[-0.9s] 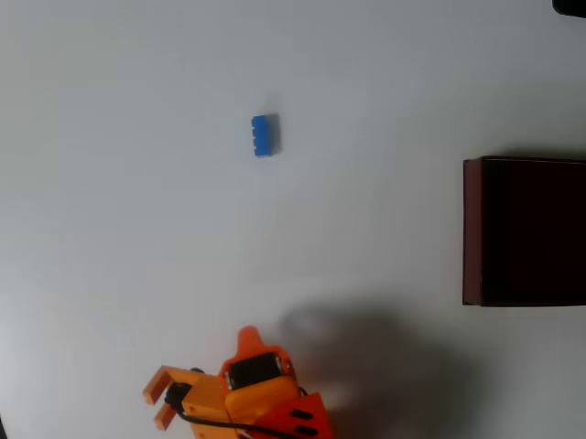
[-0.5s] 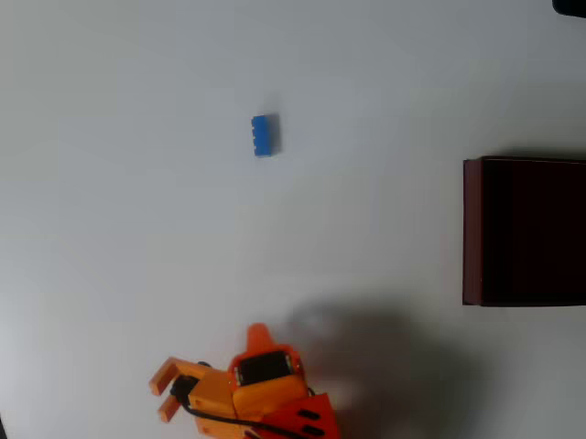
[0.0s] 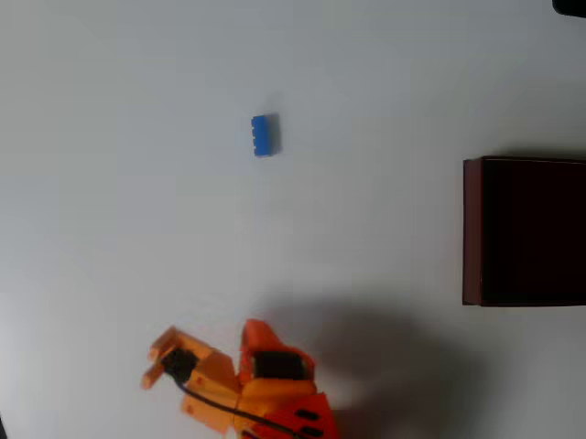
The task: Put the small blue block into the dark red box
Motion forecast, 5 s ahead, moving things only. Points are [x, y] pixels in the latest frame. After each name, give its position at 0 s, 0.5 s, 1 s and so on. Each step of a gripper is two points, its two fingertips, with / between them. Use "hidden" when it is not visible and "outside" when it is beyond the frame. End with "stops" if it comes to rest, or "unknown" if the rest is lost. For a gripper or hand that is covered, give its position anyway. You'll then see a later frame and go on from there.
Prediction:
gripper: [253, 329]/[253, 329] [256, 289]/[284, 283] [251, 220]/[286, 220] [254, 190]/[288, 192] [241, 177]/[274, 178] [246, 166]/[278, 167] [245, 152]/[277, 152] [262, 140]/[269, 140] [448, 156]/[455, 153] [526, 247]/[535, 244] [495, 281]/[516, 274]

